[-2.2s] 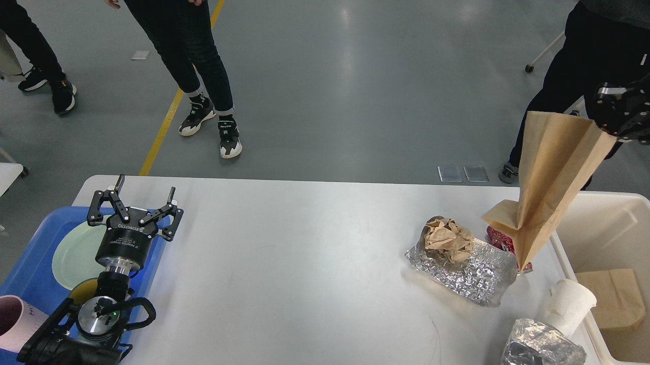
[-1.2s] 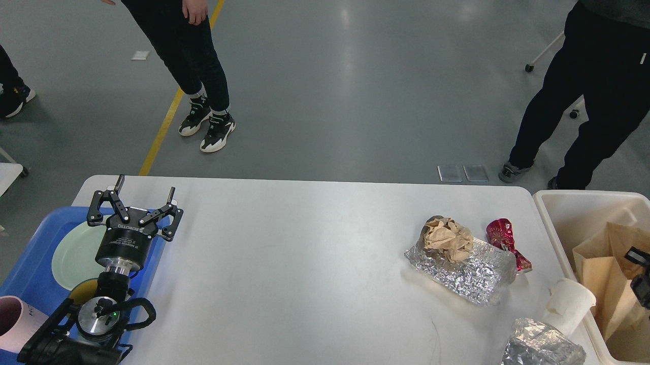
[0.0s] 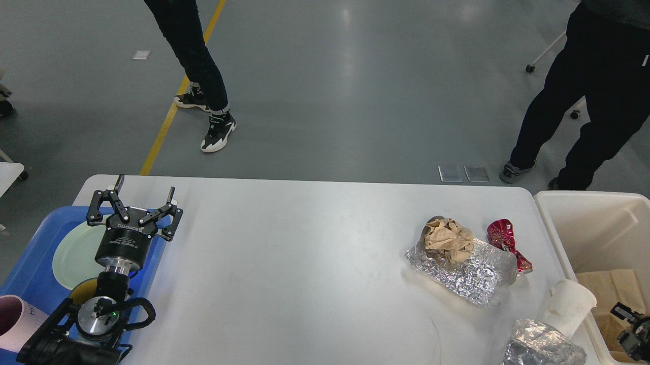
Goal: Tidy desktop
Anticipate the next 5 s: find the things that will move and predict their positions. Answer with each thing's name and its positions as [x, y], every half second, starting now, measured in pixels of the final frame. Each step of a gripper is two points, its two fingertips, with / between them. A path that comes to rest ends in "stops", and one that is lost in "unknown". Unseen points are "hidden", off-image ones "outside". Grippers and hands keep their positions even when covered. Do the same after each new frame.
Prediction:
crinkled foil sheet: [463, 268] [463, 268] [463, 268] [463, 268] [463, 268] [463, 268] [463, 268] [463, 268] [463, 268] [453, 262] [435, 257]
crumpled brown paper ball: [448, 239] [448, 239] [448, 239] [448, 239] [448, 239] [448, 239] [448, 239] [448, 239] [448, 239] [434, 245] [410, 249]
crushed red can: [508, 246] [508, 246] [508, 246] [508, 246] [508, 246] [508, 246] [508, 246] [508, 246] [508, 246] [505, 247] [493, 248]
robot's right gripper: [628, 307]/outside [621, 225]/outside [514, 172]/[569, 179] [501, 190]/[564, 197] [505, 201]/[568, 209] [491, 242]/[543, 254] [445, 249]/[465, 286] [450, 262]/[457, 297] [440, 280]/[445, 301] [439, 284]/[439, 284] [434, 294]/[434, 294]

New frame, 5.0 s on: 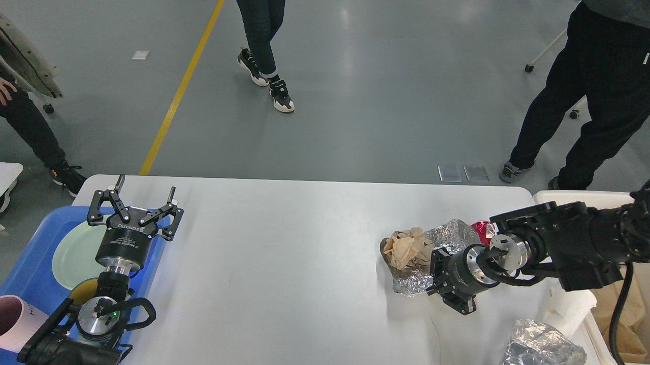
crinkled foil sheet: [434, 257] [459, 235] [497, 208] [575, 196] [640, 243] [640, 292] [627, 299] [611, 304] stops
crumpled brown paper ball: [408, 249] [424, 236] [453, 220] [534, 206] [614, 227] [621, 274] [606, 304] hidden hidden hidden hidden
robot's right gripper: [432, 292]/[432, 292] [442, 270]/[442, 270] [518, 234]/[518, 234] [563, 221]/[563, 221] outside outside [642, 335]/[647, 340] [633, 314]/outside [636, 272]/outside [591, 193]/outside [506, 179]/[576, 188]

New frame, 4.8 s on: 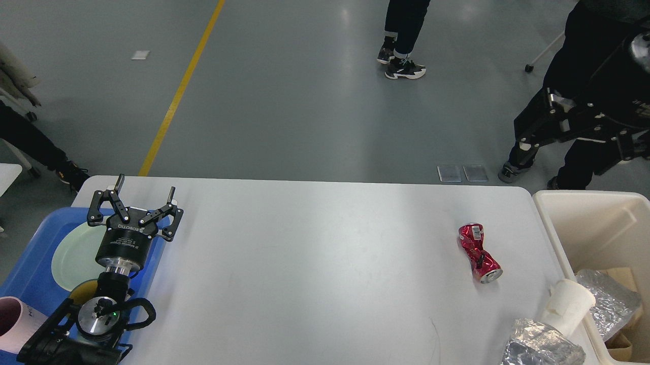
crushed red can: [480, 253] [480, 253] [480, 253] [480, 253] [480, 253] [480, 253] [482, 253] [488, 249] [479, 257] [469, 265] [454, 269]
robot's right gripper: [521, 148]/[587, 158] [507, 196]/[577, 205] [513, 206]/[568, 215] [513, 222]/[553, 229] [473, 234]/[507, 229] [458, 242]/[491, 241] [470, 242]/[479, 242] [483, 244]/[483, 244] [486, 240]/[486, 240] [509, 230]/[509, 230] [527, 217]/[527, 217]

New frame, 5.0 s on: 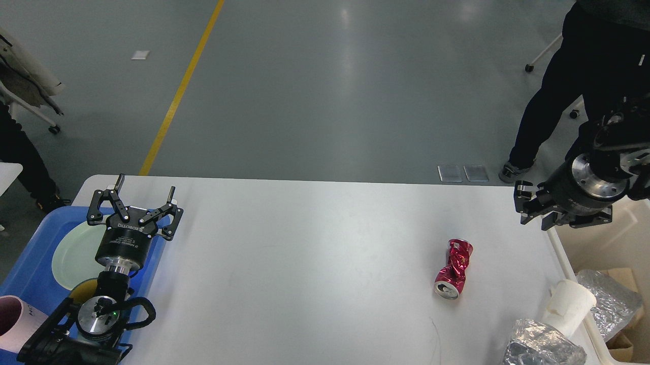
crushed red can: [454, 269] [428, 257] [404, 246] [388, 241] [386, 240] [386, 240] [386, 240] [388, 243] [395, 248] [430, 234] [484, 208]
robot's right gripper: [527, 217]/[527, 217] [508, 207]/[549, 219] [490, 158]/[550, 173] [480, 151]/[539, 166] [428, 186]/[473, 203] [375, 214]/[412, 228] [373, 234]/[406, 251] [381, 245]/[392, 251] [393, 248]/[393, 248] [404, 246]/[404, 246] [475, 214]/[475, 214]

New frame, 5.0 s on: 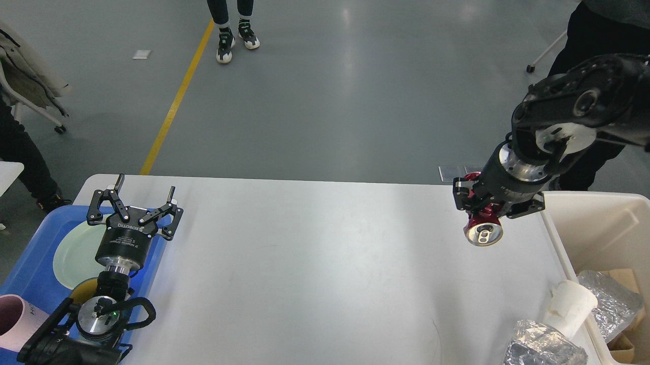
crushed red can: [479, 210] [530, 186] [610, 173] [644, 231] [642, 278] [618, 307] [603, 321] stops
robot's right gripper: [468, 218]/[468, 218] [516, 189]/[516, 189] [593, 165]/[593, 165] outside [649, 280]/[649, 280] [613, 300]/[643, 316] [622, 281]/outside [609, 214]/outside [543, 178]/[597, 194] [533, 200]/[599, 212] [542, 234]/[601, 249]

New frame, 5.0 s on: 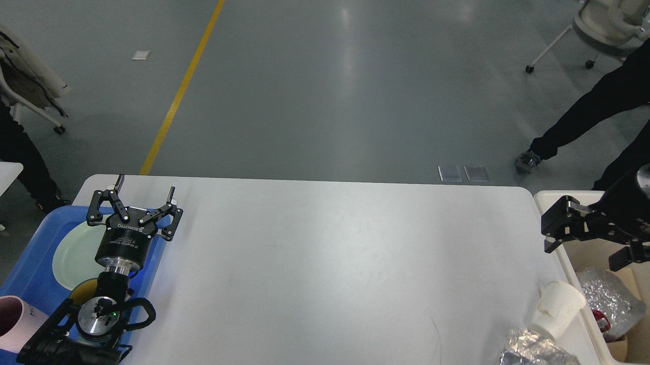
silver foil bag: [537, 352] [537, 352] [537, 352] [537, 355] [535, 356] [548, 340] [589, 293] [634, 267] [632, 297] [623, 317] [623, 314]
robot's right gripper: [542, 241]/[600, 257] [510, 320]/[557, 342] [477, 331]/[513, 355] [490, 352]/[490, 352] [491, 347]/[491, 347] [499, 309]/[499, 309] [519, 227]/[519, 227] outside outside [648, 273]/[648, 273] [615, 275]/outside

